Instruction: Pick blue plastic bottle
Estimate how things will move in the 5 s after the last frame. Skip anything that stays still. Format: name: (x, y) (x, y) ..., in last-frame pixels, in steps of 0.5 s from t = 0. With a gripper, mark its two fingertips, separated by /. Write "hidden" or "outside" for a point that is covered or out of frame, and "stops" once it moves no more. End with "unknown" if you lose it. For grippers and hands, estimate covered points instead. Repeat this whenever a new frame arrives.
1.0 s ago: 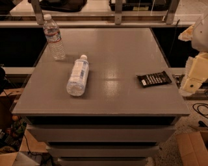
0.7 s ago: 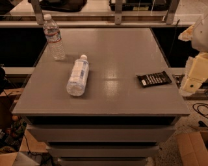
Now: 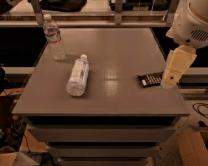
robot gripper: (166, 87)/(167, 35) (139, 78)/(151, 33) (124, 72)/(143, 32) (118, 72)/(139, 34) (105, 73)/(133, 41) (89, 74)/(125, 52) (73, 76)/(118, 62) (63, 75)/(112, 64) (54, 74)/(104, 64) (51, 76)/(100, 66) (51, 79)/(98, 70)

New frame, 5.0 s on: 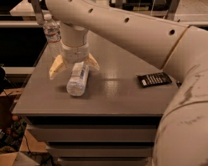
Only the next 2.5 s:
blue plastic bottle with white label: (78, 76) (78, 76) (78, 76) (78, 76) (79, 68) (80, 61)
robot gripper: (51, 79)/(98, 70) (62, 83)/(96, 76) (67, 84)/(91, 77) (69, 84)/(88, 78) (70, 77)/(89, 71) (70, 69)/(90, 63)

